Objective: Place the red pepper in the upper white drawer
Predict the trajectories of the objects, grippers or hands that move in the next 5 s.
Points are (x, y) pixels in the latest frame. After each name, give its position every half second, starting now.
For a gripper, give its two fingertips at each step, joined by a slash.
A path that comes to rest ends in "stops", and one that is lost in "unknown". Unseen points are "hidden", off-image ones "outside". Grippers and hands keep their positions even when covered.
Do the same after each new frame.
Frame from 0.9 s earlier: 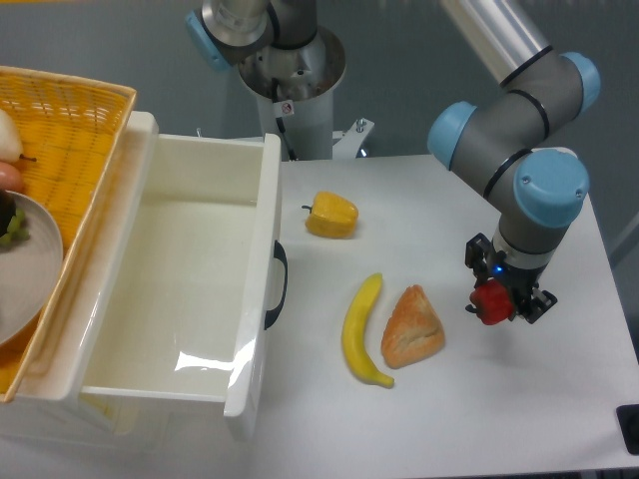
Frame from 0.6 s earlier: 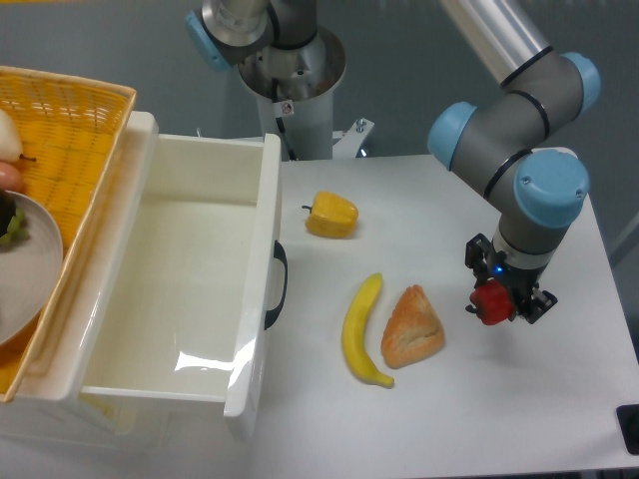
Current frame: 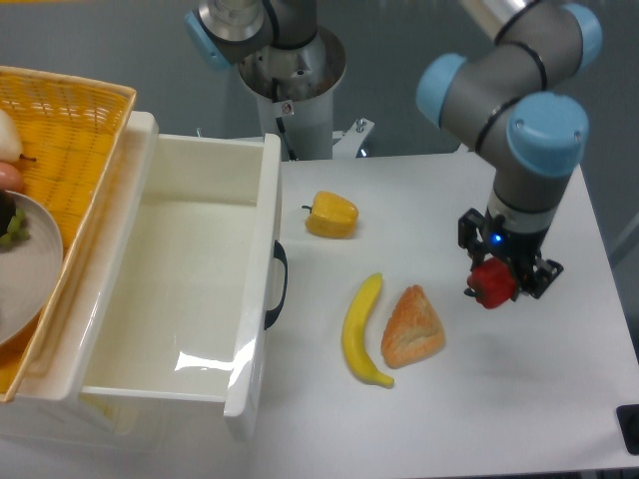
red bell pepper: (492, 282) (463, 249) (394, 230) (299, 221) (230, 221) (201, 236) (197, 254) (193, 266) (190, 275) (188, 279) (188, 283)
gripper: (507, 290)/(488, 277) (478, 257)/(456, 246) (407, 239)/(386, 228) (297, 239)/(280, 224) (234, 229)/(221, 213) (204, 248)/(195, 230) (202, 265)/(194, 246) (198, 278)/(191, 259) (193, 286)/(186, 267) (191, 290)/(185, 270) (192, 296)/(183, 267)

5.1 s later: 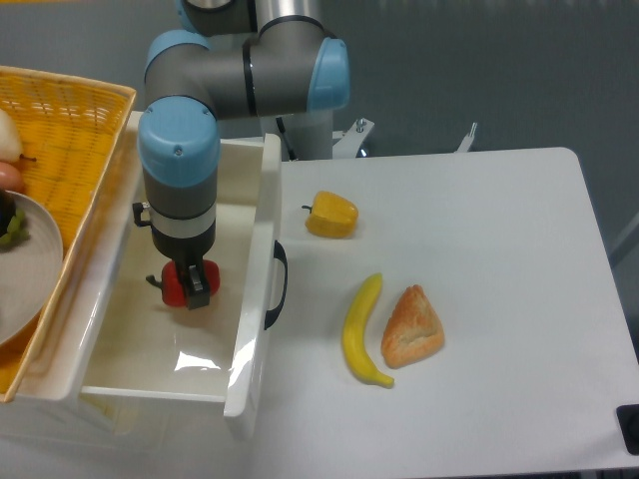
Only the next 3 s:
red bell pepper: (188, 283) (193, 296) stops
gripper: (192, 298)/(182, 265) (195, 304)/(180, 257) (192, 300)/(177, 254) (200, 287)/(172, 238) (310, 284)/(258, 244) (438, 262)/(376, 236) (501, 248)/(443, 227)

